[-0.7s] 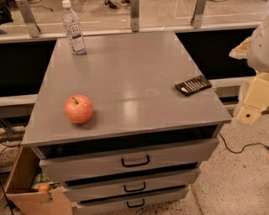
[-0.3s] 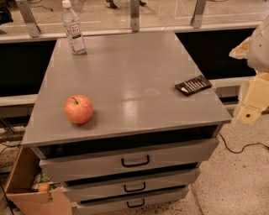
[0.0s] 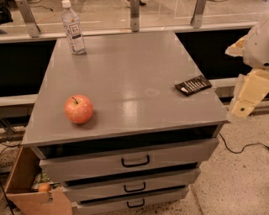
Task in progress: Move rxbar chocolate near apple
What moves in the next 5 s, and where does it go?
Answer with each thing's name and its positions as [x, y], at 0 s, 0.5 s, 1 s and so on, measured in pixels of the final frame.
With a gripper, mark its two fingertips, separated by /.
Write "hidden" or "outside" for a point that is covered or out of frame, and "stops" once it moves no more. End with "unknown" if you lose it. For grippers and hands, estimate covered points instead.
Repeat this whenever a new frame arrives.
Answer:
black chocolate rxbar: [193, 85] [193, 85] [193, 85] [193, 85] [193, 85] [195, 84] [196, 82] [194, 78] [191, 68] [185, 62] [164, 68]
robot gripper: [226, 52]/[232, 120] [219, 49]/[220, 106] [215, 52]/[212, 99] [210, 58]/[205, 96] [199, 67]/[193, 96] [195, 71]/[191, 91] [191, 75]/[190, 86] [189, 71]/[187, 82] [185, 59]/[185, 72] [179, 53]/[179, 66] [158, 59]/[158, 73]

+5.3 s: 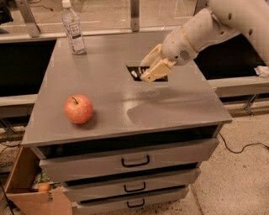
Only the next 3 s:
black chocolate rxbar: [148, 74] [135, 86] [124, 95] [116, 102] [112, 108] [110, 112] [110, 112]
red apple: [79, 109] [79, 109] [79, 109] [79, 109] [75, 111] [72, 113] [72, 113]
robot gripper: [141, 64]/[142, 79] [127, 77]/[130, 92] [116, 87]/[119, 102] [108, 93]/[112, 107] [104, 97]/[109, 115] [104, 93]/[112, 120] [111, 74]/[122, 119]

